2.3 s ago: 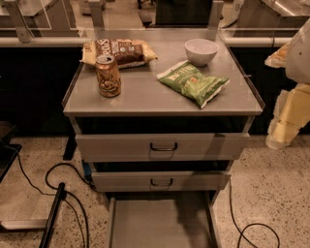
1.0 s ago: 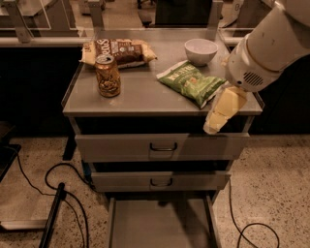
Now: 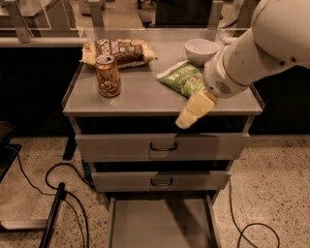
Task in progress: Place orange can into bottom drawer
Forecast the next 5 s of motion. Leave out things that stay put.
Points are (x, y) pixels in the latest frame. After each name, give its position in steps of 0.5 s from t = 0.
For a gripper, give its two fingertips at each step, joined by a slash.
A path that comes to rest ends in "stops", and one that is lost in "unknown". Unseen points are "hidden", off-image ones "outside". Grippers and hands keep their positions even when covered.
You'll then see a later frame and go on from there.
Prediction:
robot gripper with yellow fingers: (181, 124)/(205, 64) (166, 115)/(193, 62) (164, 114)/(192, 61) (146, 112)/(176, 61) (128, 106)/(150, 62) (122, 103)/(147, 60) (113, 97)/(139, 56) (111, 97)/(136, 57) (109, 98)/(134, 58) (106, 98)/(131, 59) (101, 97)/(126, 58)

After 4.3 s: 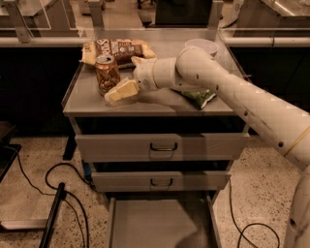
orange soda can: (108, 76) (108, 76) (108, 76) (108, 76) (108, 75) (108, 73) (108, 72) (107, 74) (106, 82) (111, 98) (116, 113)
robot gripper with yellow fingers: (107, 98)/(132, 59) (103, 98)/(128, 58) (99, 97)/(123, 57) (96, 94)/(117, 58) (97, 86)/(109, 66) (98, 84)/(109, 66) (98, 82)/(109, 65) (97, 85)/(109, 67) (93, 94)/(108, 75) (96, 109)/(113, 90) (100, 124)/(118, 106)

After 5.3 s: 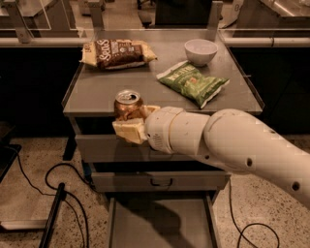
orange soda can: (131, 116) (132, 122) (142, 150) (151, 171) (150, 178) (150, 197) (150, 203) (155, 208) (163, 215) (163, 216) (163, 218)
robot gripper with yellow fingers: (114, 126)/(132, 108) (115, 132)/(134, 114) (125, 158)/(146, 141) (135, 177)/(155, 163) (135, 185)/(155, 171) (135, 203)/(155, 191) (135, 210)/(155, 198) (141, 213)/(160, 202) (151, 218)/(170, 210) (151, 219)/(170, 211) (152, 222)/(170, 215)

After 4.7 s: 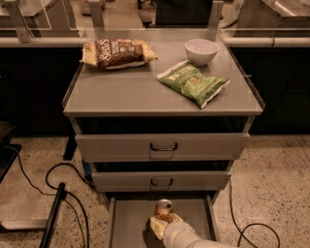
orange soda can: (163, 217) (163, 219) (163, 221) (162, 226) (158, 236) (158, 236) (158, 234) (158, 231) (157, 229) (157, 227) (157, 225)
robot gripper with yellow fingers: (151, 220)/(170, 212) (152, 222)/(169, 216) (152, 224)/(169, 219) (151, 228)/(168, 225) (148, 236)/(164, 235) (148, 236)/(164, 235) (149, 233)/(164, 234) (150, 230)/(163, 233) (149, 227)/(161, 231) (149, 225)/(160, 230) (149, 223)/(160, 229)

